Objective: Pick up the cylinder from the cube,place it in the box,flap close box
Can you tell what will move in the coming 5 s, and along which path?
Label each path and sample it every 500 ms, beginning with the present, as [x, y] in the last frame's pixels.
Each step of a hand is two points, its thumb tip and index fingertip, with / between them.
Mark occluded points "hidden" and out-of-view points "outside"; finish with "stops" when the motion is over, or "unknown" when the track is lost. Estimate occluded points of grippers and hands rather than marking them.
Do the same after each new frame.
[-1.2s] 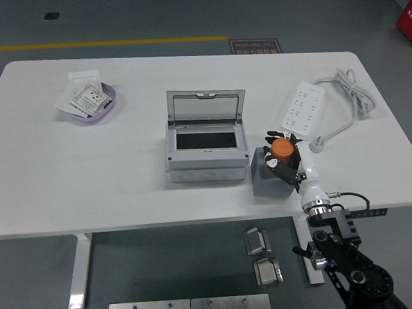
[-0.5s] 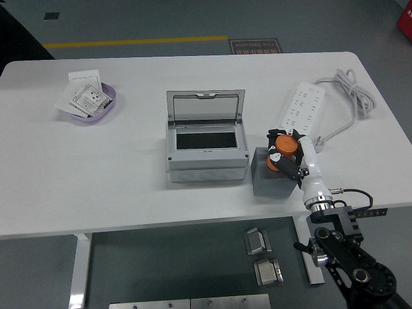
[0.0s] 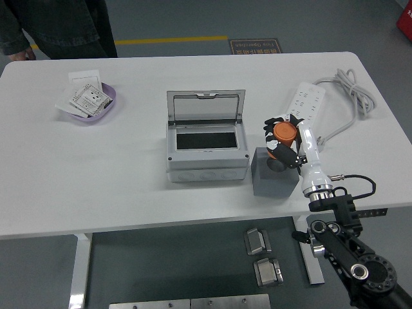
orange cylinder: [282, 139] [245, 122] [205, 127] [204, 126] [204, 130] [207, 136] hidden hidden hidden hidden hidden
white and black robot hand: [268, 134]/[265, 122] [225, 122]/[219, 111] [187, 132]/[180, 117] [186, 132]/[179, 118] [187, 136]/[180, 122] [185, 141]/[178, 121] [179, 144]/[178, 117] [184, 131]/[189, 104] [182, 108]/[191, 78] [176, 91]/[188, 59] [186, 104]/[195, 78]
human hand on the left: [34, 59]/[27, 65] outside [133, 39]/[129, 39] outside outside [117, 36]/[111, 37] [104, 40]/[100, 40] [118, 34]/[114, 35] [132, 28]/[129, 29] [131, 27]/[130, 29] [130, 31]/[132, 33]
human hand on the right: outside outside outside outside outside outside outside [187, 50]/[190, 61] [192, 70]/[193, 84] [199, 98]/[198, 115] [198, 99]/[196, 114]

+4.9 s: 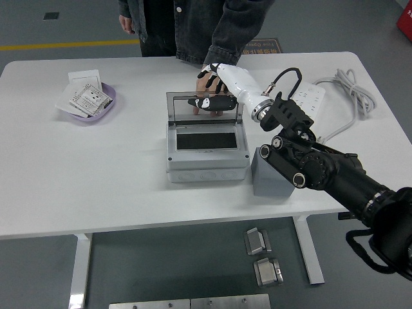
grey box with transparent flap: [207, 138] [207, 142] [207, 149] stops
white and black robot hand: [188, 101]/[198, 77] [178, 113]/[184, 84] [187, 131]/[192, 102] [190, 140]/[196, 110] [202, 137]/[209, 108] [241, 121]/[253, 95] [287, 110]/[296, 93] [316, 104]/[318, 94] [327, 101]/[322, 94] [337, 95]/[331, 90] [340, 94]/[334, 89]
human hand on the left: [129, 32]/[131, 33] [133, 29]/[134, 31] [134, 28]/[135, 30] [132, 25]/[134, 28] [126, 17]/[127, 20] outside outside outside outside outside outside
human hand on the right: [198, 98]/[196, 114] [197, 100]/[196, 115] [198, 102]/[196, 116] [198, 105]/[195, 118] [188, 97]/[185, 107] [154, 54]/[171, 55] outside outside outside outside outside

